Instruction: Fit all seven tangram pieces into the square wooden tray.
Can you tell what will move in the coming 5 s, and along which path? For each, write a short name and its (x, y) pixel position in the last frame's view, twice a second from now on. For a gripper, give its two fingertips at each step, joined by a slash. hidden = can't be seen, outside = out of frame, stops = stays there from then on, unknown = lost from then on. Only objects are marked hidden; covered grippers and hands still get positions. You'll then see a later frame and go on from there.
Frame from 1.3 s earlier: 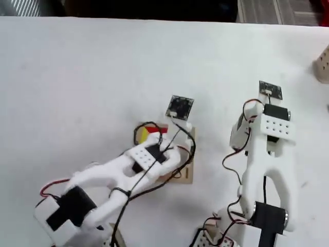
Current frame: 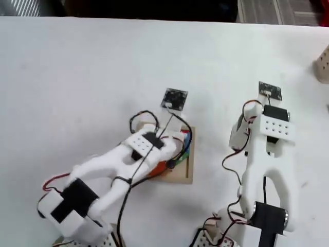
purple triangle tangram piece: (168, 161) hidden hidden (168, 169) (177, 179) hidden hidden hidden hidden hidden (179, 169)
left gripper: (168, 158)/(161, 156) (177, 162)/(170, 159) (174, 164)/(167, 161) (163, 165)/(156, 162) (171, 172)/(164, 169) (176, 178)/(170, 175) (179, 185)/(173, 180) (181, 191)/(176, 186) (177, 189)/(172, 184) (171, 184)/(166, 180) (166, 180)/(159, 176)

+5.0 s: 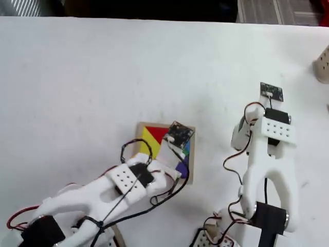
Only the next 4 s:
left gripper: (166, 180)/(159, 176) (145, 169)/(139, 166) (125, 158)/(118, 156) (114, 162)/(107, 160) (105, 169)/(98, 168) (97, 176)/(89, 175) stops
right gripper: (236, 149)/(251, 148) (232, 151)/(246, 150) (228, 152)/(241, 151) (221, 159)/(232, 158) (213, 168)/(222, 166) (206, 176)/(213, 174) stops

